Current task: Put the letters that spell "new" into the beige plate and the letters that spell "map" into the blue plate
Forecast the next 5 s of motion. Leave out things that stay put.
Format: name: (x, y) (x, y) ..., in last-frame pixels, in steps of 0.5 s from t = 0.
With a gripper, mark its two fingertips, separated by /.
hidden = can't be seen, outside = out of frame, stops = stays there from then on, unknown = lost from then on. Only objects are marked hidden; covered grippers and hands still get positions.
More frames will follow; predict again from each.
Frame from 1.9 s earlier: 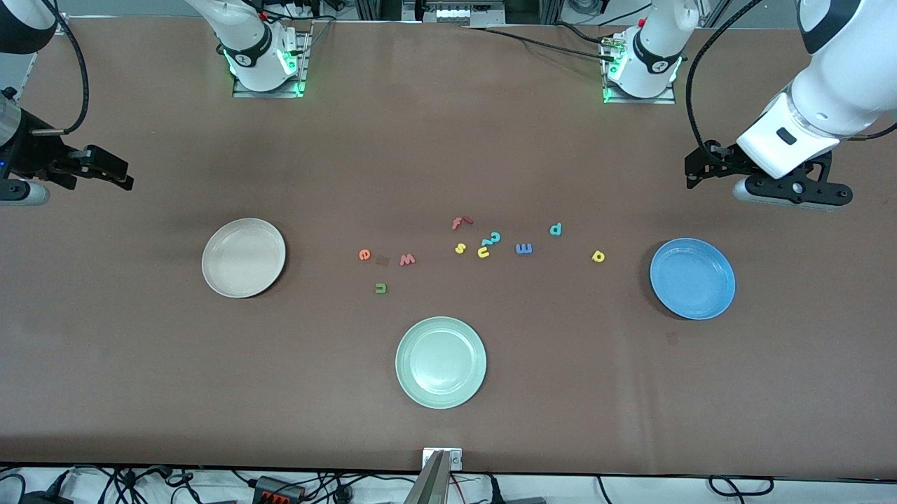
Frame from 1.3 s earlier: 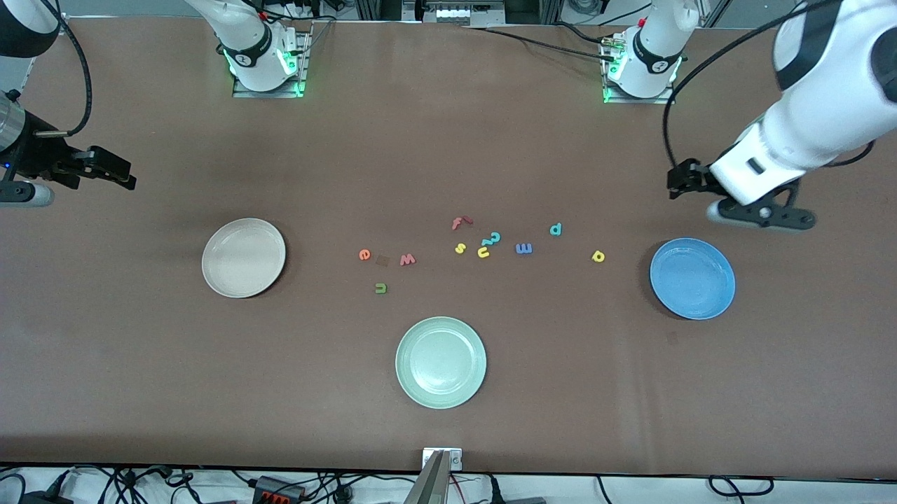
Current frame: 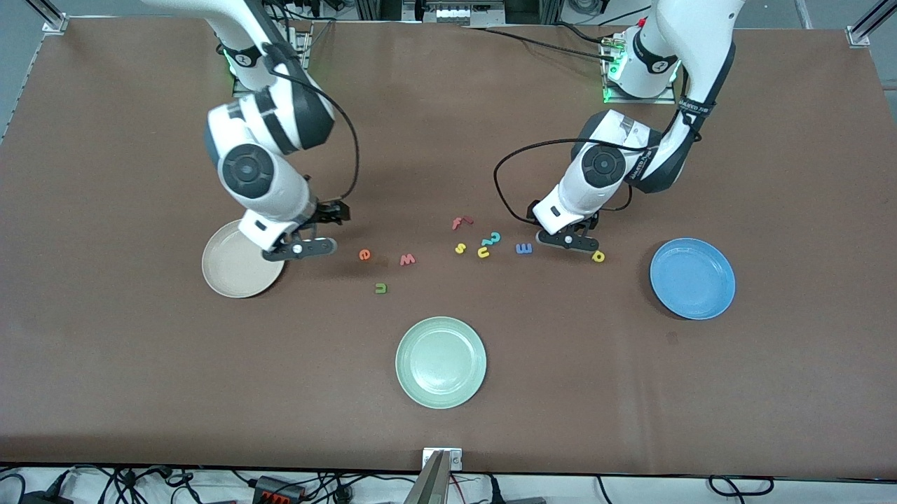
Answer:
orange letter e: (364, 255) (364, 255) (364, 255) hidden hidden hidden hidden hidden hidden hidden (251, 270)
robot's left gripper: (537, 221)/(573, 227) (537, 221)/(571, 227) (541, 224)/(564, 228) (549, 229)/(559, 230) (583, 238)/(594, 239) (656, 259)/(667, 262) (651, 258)/(673, 265) (589, 244)/(626, 257) (587, 247)/(616, 262) (590, 253)/(606, 261) (604, 255)/(614, 260)
robot's right gripper: (296, 225)/(337, 220) (333, 243)/(370, 237) (343, 253)/(374, 249) (348, 256)/(373, 253) (352, 257)/(371, 254) (358, 258)/(368, 257) (301, 263)/(312, 262) (248, 259)/(259, 258) (239, 278)/(271, 274) (301, 288)/(339, 284) (341, 292)/(373, 291)

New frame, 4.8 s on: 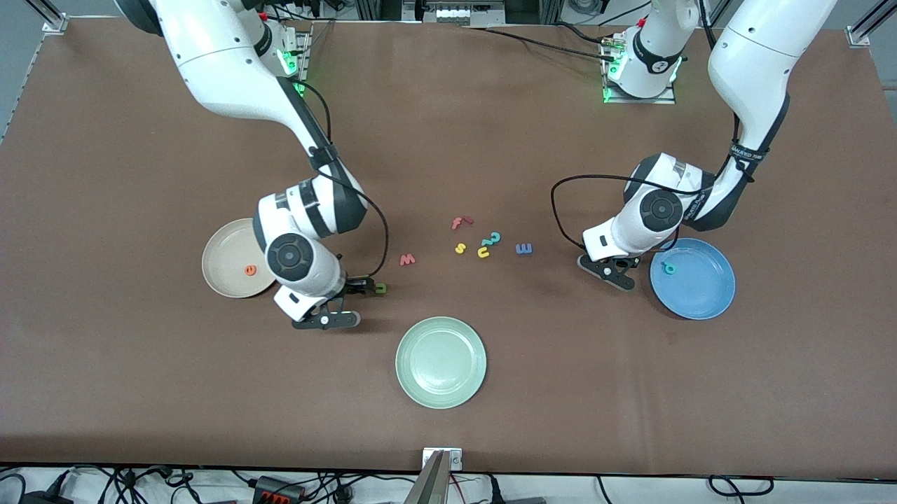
blue letter m: (524, 248) (524, 248) (524, 248) (524, 248) (524, 248) (524, 248) (524, 248) (524, 248) (542, 256) (573, 267) (611, 273)
robot's left gripper: (594, 255)/(604, 260) (639, 261)/(650, 265) (676, 264)/(695, 270) (612, 255)/(647, 274) (559, 242)/(592, 262) (516, 218)/(533, 250) (518, 225)/(525, 254) (524, 235)/(529, 259) (525, 248)/(527, 257) (588, 265)/(593, 275) (679, 269)/(687, 278)
robot's right gripper: (327, 292)/(364, 290) (356, 287)/(382, 286) (369, 286)/(389, 285) (370, 288)/(388, 287) (373, 289)/(384, 289) (323, 277)/(335, 277) (250, 259)/(261, 257) (227, 257)/(238, 255) (222, 261)/(254, 255) (307, 267)/(341, 257) (350, 263)/(384, 251)

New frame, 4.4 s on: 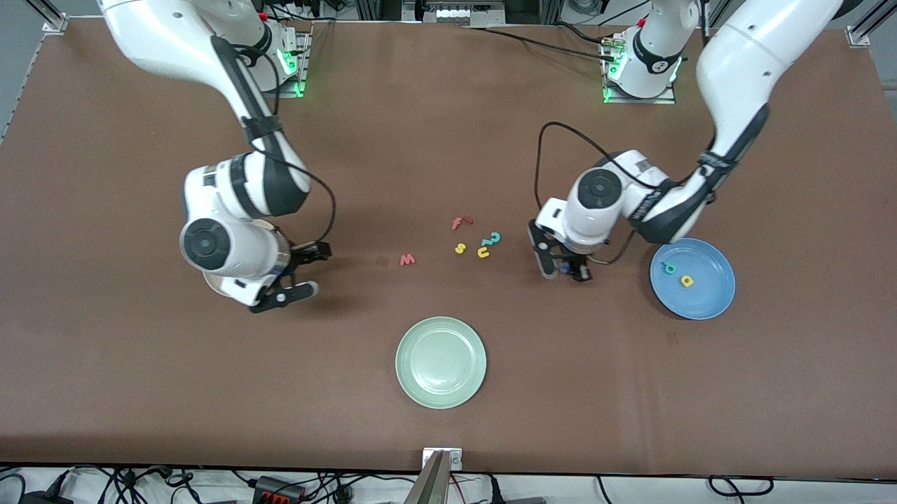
blue letter m: (565, 266) (603, 272) (642, 278) (674, 283) stops
robot's left gripper: (567, 261)/(571, 271) (667, 269)/(675, 279) (670, 256)/(692, 274) (674, 229)/(718, 248) (698, 205)/(750, 215) (712, 214)/(765, 216) (708, 199)/(761, 205) stops
robot's right gripper: (288, 267)/(325, 256) (349, 262)/(382, 253) (371, 263)/(398, 237) (394, 275)/(402, 242) (408, 265)/(406, 243) (408, 264)/(406, 245) (408, 267)/(406, 248) (408, 264)/(407, 255) (380, 269)/(380, 259) (283, 268)/(286, 258) (260, 250)/(263, 240)

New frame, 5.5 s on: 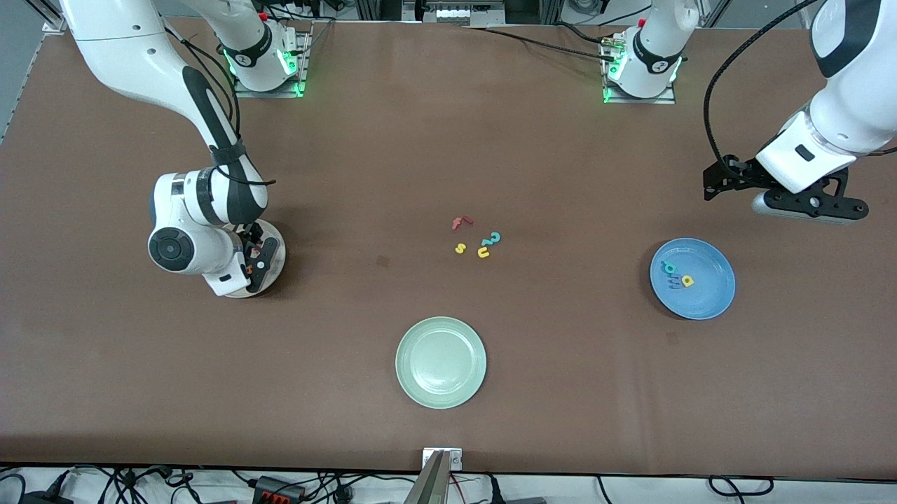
robot's right gripper: (252, 259)/(260, 242) (206, 258)/(235, 225) (170, 250)/(214, 239) (115, 239)/(163, 240) (28, 214)/(82, 217) (43, 195)/(98, 197) (55, 175)/(108, 177) (57, 166)/(109, 168) stops

